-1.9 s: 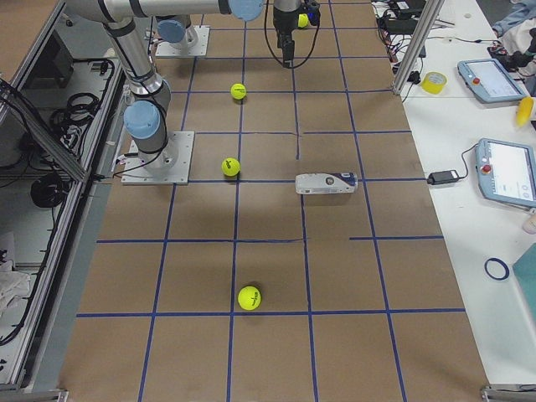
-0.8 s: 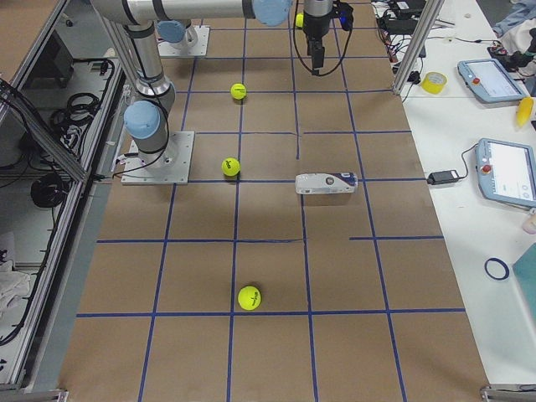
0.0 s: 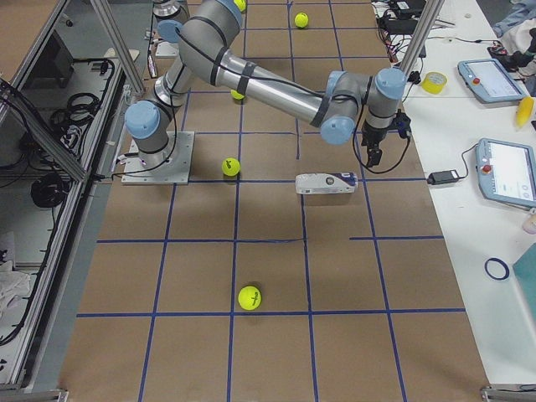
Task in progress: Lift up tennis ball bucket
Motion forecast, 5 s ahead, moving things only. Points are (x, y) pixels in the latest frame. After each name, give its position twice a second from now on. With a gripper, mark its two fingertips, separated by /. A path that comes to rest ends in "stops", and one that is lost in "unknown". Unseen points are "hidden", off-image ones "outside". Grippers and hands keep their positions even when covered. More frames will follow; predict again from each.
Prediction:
white tennis ball can: (326, 183) (326, 183) (326, 183) (327, 183) (327, 165) (326, 138) (320, 116) (315, 94) (310, 79) stops
robot's right gripper: (364, 145)/(369, 165) (359, 168)/(363, 188) (349, 173)/(352, 193) (350, 176)/(352, 193) (352, 169)/(355, 185) (346, 121)/(352, 135) (328, 84)/(338, 95) (314, 68)/(328, 73) (301, 62)/(316, 61) (297, 63)/(312, 60) (294, 65)/(312, 62)

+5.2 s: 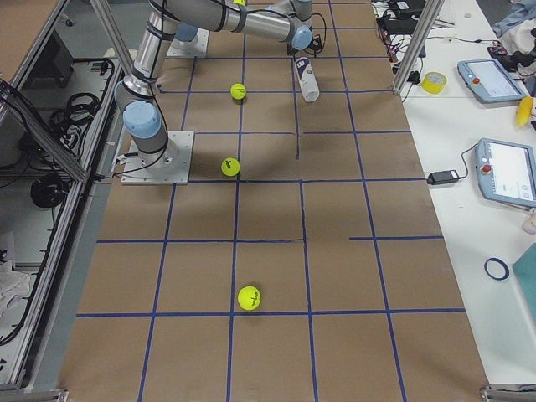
white tennis ball can: (307, 80) (307, 80) (307, 80) (307, 80) (307, 80) (307, 80) (307, 80) (307, 80) (307, 80) (316, 65) (317, 56)
robot's left gripper: outside outside outside (302, 15)/(306, 16) (303, 36)/(307, 37) (301, 51)/(305, 52) (300, 61)/(304, 61) (300, 66)/(304, 66) (302, 68)/(304, 68) (316, 52)/(317, 52) (324, 33)/(324, 33)
robot's right gripper: (296, 60)/(314, 57) (299, 50)/(320, 51) (289, 42)/(311, 48) (284, 41)/(304, 51) (291, 43)/(303, 57) (290, 40)/(292, 57) (288, 43)/(285, 59) (298, 44)/(296, 61) stops

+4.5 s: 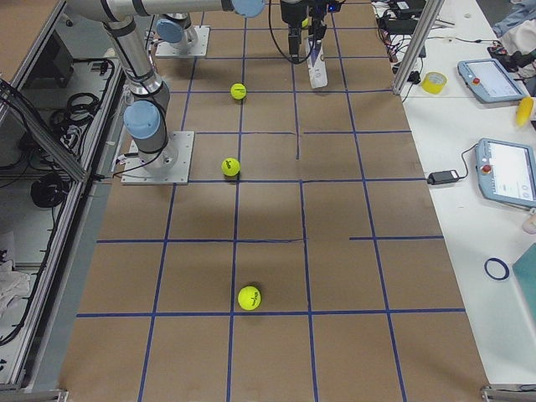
white tennis ball can: (317, 64) (317, 55) (317, 46) stops
robot's left gripper: (317, 50)/(318, 50) (324, 32)/(325, 32) (318, 33)/(318, 33) (314, 38)/(314, 39) (313, 42)/(313, 42) (314, 42)/(314, 43) (315, 39)/(313, 44) (318, 23)/(314, 33) outside/(310, 10) outside outside

